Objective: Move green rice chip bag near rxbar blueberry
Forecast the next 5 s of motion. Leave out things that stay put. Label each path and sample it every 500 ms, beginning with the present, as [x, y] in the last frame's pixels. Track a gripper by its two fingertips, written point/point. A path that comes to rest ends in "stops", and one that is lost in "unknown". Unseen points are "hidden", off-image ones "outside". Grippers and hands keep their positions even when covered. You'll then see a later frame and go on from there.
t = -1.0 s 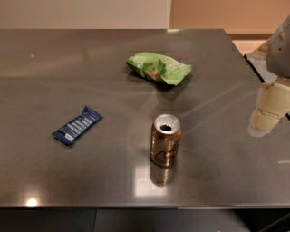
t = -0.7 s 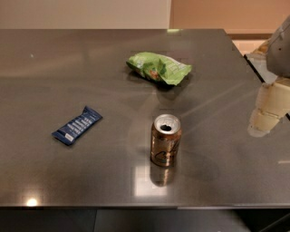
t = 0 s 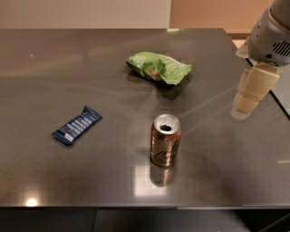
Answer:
robot gripper with beige fingers: [238, 116]/[238, 53] [222, 103]/[227, 49] [205, 90]/[216, 45] [188, 82]/[203, 43] [174, 75]/[190, 39] [166, 74]/[183, 39] [158, 74]/[175, 40] [153, 75]/[170, 42] [154, 80]/[168, 49] [156, 79]/[167, 57] [160, 76]/[166, 63]

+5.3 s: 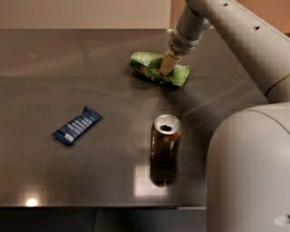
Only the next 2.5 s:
green rice chip bag: [159, 69] [155, 71] [150, 74] [141, 78] [130, 83] [123, 86]
robot gripper with beige fingers: [163, 74]/[166, 68] [160, 70]/[164, 64] [158, 65]/[161, 61] [147, 66]/[151, 61] [135, 68]/[139, 63] [127, 71]/[132, 66]

